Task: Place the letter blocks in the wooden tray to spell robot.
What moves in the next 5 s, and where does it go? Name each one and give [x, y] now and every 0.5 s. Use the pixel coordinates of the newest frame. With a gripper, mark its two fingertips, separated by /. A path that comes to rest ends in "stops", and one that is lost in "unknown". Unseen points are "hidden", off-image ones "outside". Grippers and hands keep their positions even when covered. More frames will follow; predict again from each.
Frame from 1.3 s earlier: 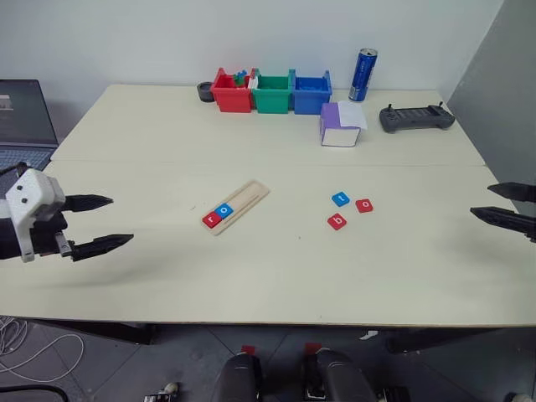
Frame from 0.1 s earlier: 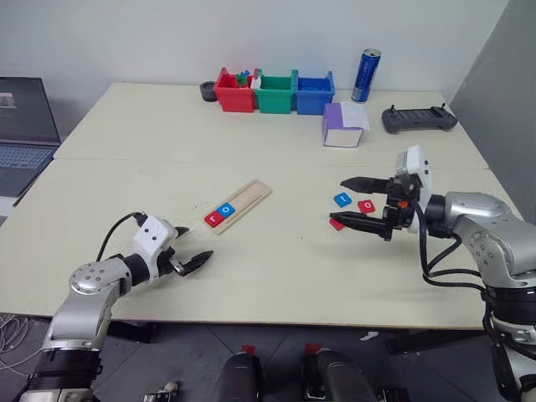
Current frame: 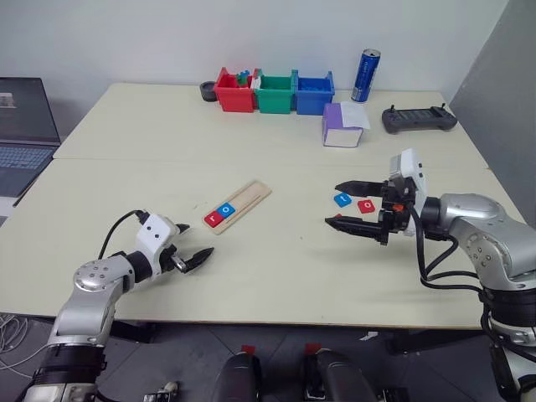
wooden tray: [236, 207] [236, 206] [237, 206] [237, 205] [258, 225] [280, 245] [305, 260] [322, 263] stops
red letter r block: [213, 219] [212, 218] [212, 217] [212, 216] [230, 231] [250, 245] [274, 254] [290, 257] stops
blue letter o block: [225, 210] [225, 210] [225, 209] [224, 209] [245, 226] [267, 243] [291, 255] [308, 258] stops
left gripper: [190, 226]/[214, 247] [199, 217]/[221, 238] [207, 208]/[228, 230] [215, 202]/[233, 224] [236, 218]/[245, 243] [259, 232]/[261, 261] [284, 242]/[282, 273] [300, 245]/[299, 277] [296, 245]/[295, 278] [258, 227]/[261, 262] [231, 210]/[236, 246]
right gripper: [334, 188]/[324, 219] [332, 192]/[322, 224] [329, 195]/[320, 229] [327, 199]/[317, 233] [340, 212]/[331, 246] [356, 227]/[346, 261] [369, 242]/[358, 275] [369, 246]/[358, 278] [368, 241]/[357, 272] [373, 233]/[358, 262] [371, 226]/[353, 253]

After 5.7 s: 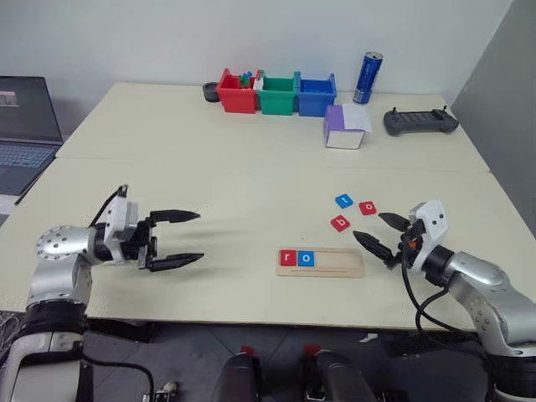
red letter b block: [342, 224] [338, 222] [338, 222] [338, 222] [334, 221] [337, 222] [338, 222] [361, 234] [384, 246] [405, 257] [407, 258]
left gripper: [201, 215]/[204, 255] [189, 227]/[190, 270] [184, 219]/[187, 261] [183, 214]/[186, 256] [184, 210]/[188, 250] [180, 215]/[184, 255] [177, 219]/[181, 258] [180, 216]/[184, 255] [183, 213]/[186, 253] [188, 213]/[190, 254] [202, 221]/[198, 264]
right gripper: [378, 214]/[353, 231] [361, 212]/[335, 228] [353, 210]/[329, 221] [359, 207]/[344, 213] [379, 214]/[363, 217] [347, 207]/[322, 217] [343, 211]/[322, 222] [367, 225]/[345, 232] [391, 240]/[368, 243] [412, 241]/[384, 245] [422, 240]/[410, 268]

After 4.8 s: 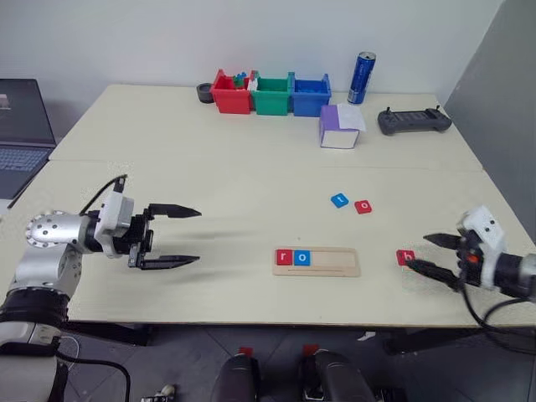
red letter b block: [406, 258] [408, 258] [392, 250] [363, 246] [331, 252] [325, 257] [317, 258] stops
left gripper: [202, 214]/[200, 257] [202, 232]/[195, 276] [200, 228]/[194, 272] [200, 228]/[194, 272] [201, 232]/[196, 275] [201, 231]/[196, 275] [202, 233]/[197, 276] [201, 231]/[197, 275] [202, 229]/[197, 273] stops
right gripper: [423, 237]/[405, 261] [420, 245]/[417, 277] [399, 239]/[397, 263] [366, 238]/[365, 256] [332, 243]/[333, 261] [325, 247]/[326, 266] [318, 248]/[319, 267] [314, 249]/[316, 267] [311, 240]/[314, 267] [317, 235]/[317, 264] [316, 247]/[313, 266]

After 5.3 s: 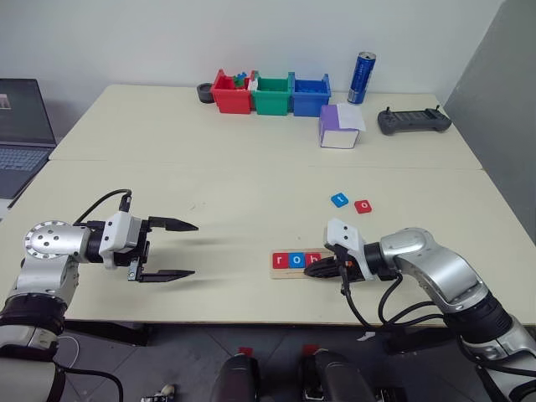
red letter o block: [363, 206] [363, 206] hidden [363, 206] [369, 206] [377, 214] [385, 255] [389, 265] stops
left gripper: [199, 229]/[195, 272] [198, 230]/[194, 274] [198, 227]/[195, 271] [199, 226]/[196, 271] [199, 224]/[196, 268] [199, 223]/[197, 266] [200, 219]/[198, 262] [204, 220]/[201, 264] [209, 222]/[206, 265] stops
right gripper: [307, 267]/[303, 271] [310, 265]/[308, 269] [322, 203]/[319, 209] [367, 195]/[344, 202] [376, 199]/[355, 204] [386, 209]/[365, 211] [393, 248]/[371, 254] [406, 242]/[387, 262] [404, 240]/[401, 273] [395, 251]/[401, 287] [392, 255]/[397, 287]

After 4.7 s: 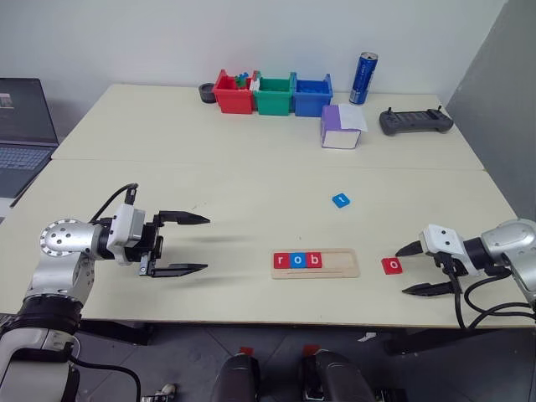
red letter o block: [392, 266] [391, 266] [390, 265] [357, 258] [336, 256] [331, 257] stops
blue letter t block: [339, 200] [339, 200] [339, 200] [339, 200] [339, 200] [339, 200] [339, 200] [339, 200] [339, 200] [339, 200] [351, 212]
right gripper: [394, 255]/[401, 291] [390, 255]/[395, 283] [385, 255]/[389, 276] [354, 249]/[357, 267] [332, 246]/[335, 265] [327, 248]/[330, 267] [325, 248]/[329, 269] [323, 248]/[328, 272] [334, 208]/[324, 228] [344, 190]/[325, 199] [361, 199]/[341, 209]

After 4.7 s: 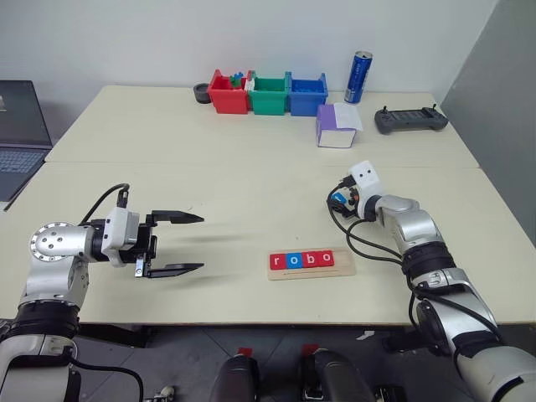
blue letter t block: [339, 200] [359, 220] [378, 240] [394, 255] [395, 256] [385, 256] [368, 256] [351, 256] [343, 255] stops
right gripper: [345, 193]/[327, 201] [372, 203]/[351, 215] [399, 213]/[375, 229] [410, 231]/[401, 260] [392, 238]/[392, 269] [379, 241]/[383, 269] [364, 243]/[368, 267] [349, 246]/[352, 265] [341, 246]/[344, 264] stops

